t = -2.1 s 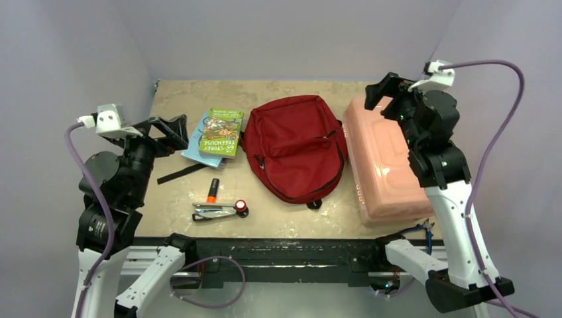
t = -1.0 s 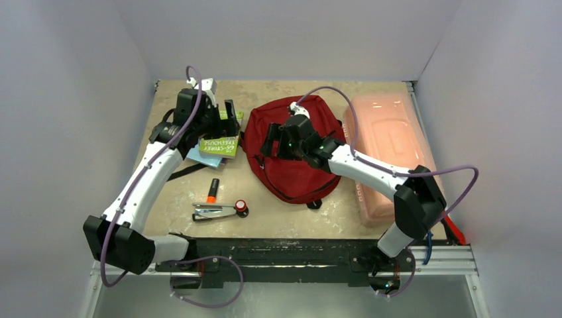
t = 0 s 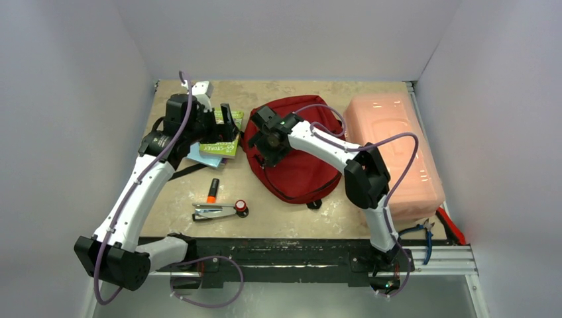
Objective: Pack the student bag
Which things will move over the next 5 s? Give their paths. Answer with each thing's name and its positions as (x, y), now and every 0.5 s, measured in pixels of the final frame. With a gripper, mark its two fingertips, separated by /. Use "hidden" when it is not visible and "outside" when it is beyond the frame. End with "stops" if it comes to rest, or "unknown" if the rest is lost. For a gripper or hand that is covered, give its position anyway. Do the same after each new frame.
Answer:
robot's left gripper: (212, 131)/(238, 130) (215, 132)/(240, 131) (215, 131)/(239, 129) (231, 141)/(248, 134) (250, 160)/(263, 146) (260, 158)/(264, 153) (261, 156)/(262, 156) (256, 154)/(257, 153) (249, 153)/(249, 153) (248, 155)/(249, 155) (235, 150)/(252, 145)
robot's right gripper: (253, 150)/(265, 164) (256, 154)/(267, 166) (260, 159)/(265, 164) (268, 159)/(268, 159) (266, 148)/(266, 148) (268, 154)/(268, 154) (272, 159)/(272, 159) (272, 159)/(272, 159) (277, 169)/(277, 169) (295, 179)/(295, 179) (292, 180)/(292, 180)

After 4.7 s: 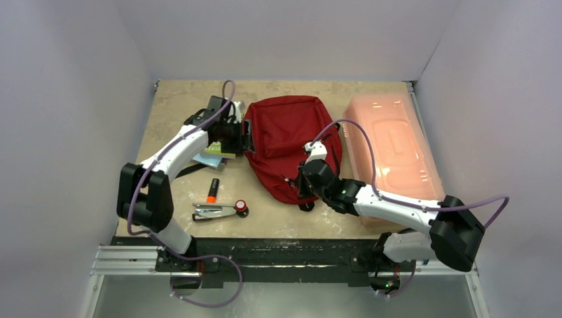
robot's left gripper: (241, 152)/(255, 151) (249, 171)/(263, 162) (269, 180)/(280, 168) (257, 187)/(272, 181) (269, 175)/(285, 177) (283, 181)/(294, 185) (280, 189)/(285, 191) (279, 188)/(280, 188) (264, 176)/(264, 176) (249, 146)/(249, 146) (239, 148)/(254, 143)
robot's right gripper: (296, 180)/(296, 180) (291, 180)/(291, 180) (292, 177)/(292, 177) (283, 186)/(288, 185) (288, 195)/(291, 194) (287, 197)/(287, 197) (286, 198)/(286, 198) (283, 201)/(285, 200) (286, 199)/(286, 199) (290, 200)/(290, 200) (292, 198)/(292, 198)

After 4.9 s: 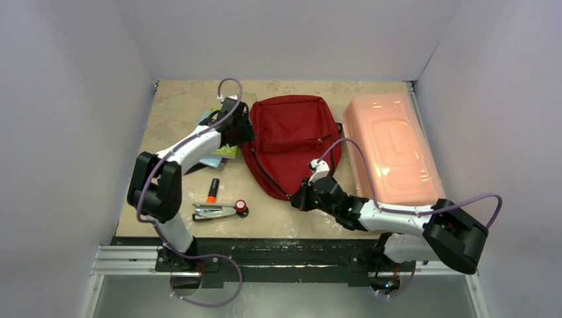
red backpack: (292, 148) (292, 148) (292, 148) (290, 149) (289, 159) stops
robot's left gripper: (242, 141)/(254, 138) (267, 185)/(277, 176) (276, 185)/(279, 182) (268, 166)/(269, 165) (261, 148)/(262, 147) (264, 148)/(264, 148) (263, 149)/(264, 149) (267, 152)/(267, 152) (264, 156)/(267, 152) (218, 157)/(233, 137) (230, 158)/(235, 134)
robot's right gripper: (291, 197)/(291, 197) (292, 197)/(292, 197) (293, 197)/(293, 197) (303, 190)/(303, 190) (327, 183)/(327, 183) (340, 167)/(340, 167) (340, 156)/(340, 156) (285, 177)/(305, 166) (292, 169)/(300, 166) (305, 160)/(307, 159) (301, 161)/(302, 160)

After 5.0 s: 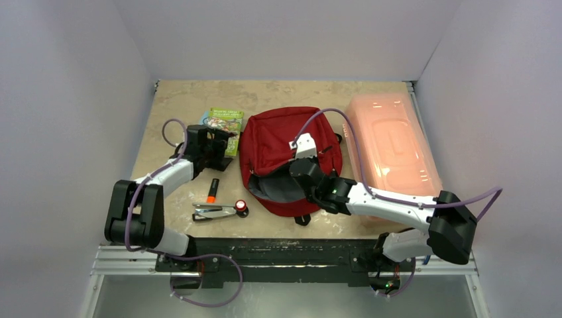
green paperback book: (221, 133) (222, 132) (221, 129) (221, 122) (232, 119) (260, 124) (278, 127) (272, 144) (265, 161) (261, 146) (256, 136)
robot's left gripper: (231, 158)/(235, 134) (229, 165)/(233, 142) (227, 152)/(228, 144) (224, 143)/(224, 139) (237, 145)/(237, 142) (260, 152)/(260, 150) (266, 168)/(271, 158) (229, 144)/(250, 151) (262, 160)/(263, 166) (259, 150)/(259, 150) (254, 136)/(253, 134)
robot's right gripper: (301, 161)/(303, 160) (300, 160)/(303, 159) (300, 161)/(302, 161) (273, 188)/(293, 177) (253, 163)/(273, 161) (263, 142)/(275, 147) (280, 143)/(282, 143) (281, 162)/(283, 161) (283, 179)/(283, 177) (282, 172)/(286, 172) (273, 163)/(275, 166)

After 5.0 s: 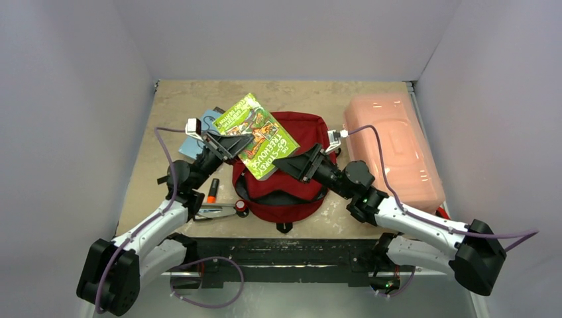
green paperback book: (256, 136) (259, 138) (326, 134) (341, 148) (327, 185) (308, 202) (301, 177) (295, 166) (289, 157) hidden hidden
robot's left gripper: (253, 136)/(252, 134) (256, 143)/(257, 138) (258, 181)/(274, 192) (272, 182)/(283, 196) (276, 181)/(277, 182) (282, 153)/(283, 154) (285, 143)/(285, 144) (289, 143)/(289, 144) (294, 136)/(295, 137) (296, 150)/(297, 151) (294, 150)/(294, 151)
robot's right gripper: (273, 161)/(276, 164) (275, 155)/(277, 157) (333, 153)/(336, 154) (353, 169)/(357, 170) (342, 198)/(345, 198) (324, 218)/(326, 221) (313, 184)/(314, 188) (303, 176)/(305, 180) (295, 164)/(297, 167) (280, 164)/(283, 166) (284, 153)/(292, 159)

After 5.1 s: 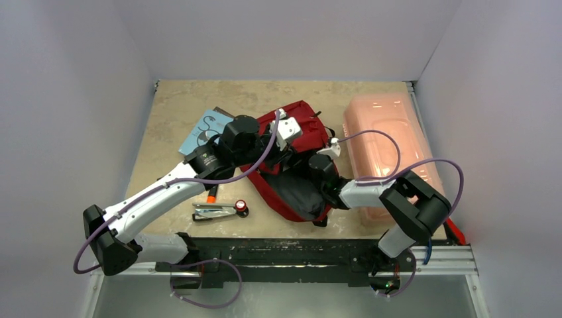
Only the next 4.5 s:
robot's left gripper: (293, 150)/(294, 151) (293, 150)/(294, 151) (293, 151)/(294, 152) (293, 151)/(294, 152) (295, 153)/(295, 154) (293, 151)/(294, 152) (294, 154)/(295, 154) (284, 167)/(297, 180) (207, 153)/(226, 141) (202, 172)/(207, 151)
robot's right gripper: (285, 153)/(293, 160) (282, 158)/(294, 168) (281, 168)/(295, 178) (285, 177)/(291, 181) (277, 162)/(280, 163) (290, 163)/(301, 169) (295, 177)/(309, 179) (314, 186)/(328, 185) stops

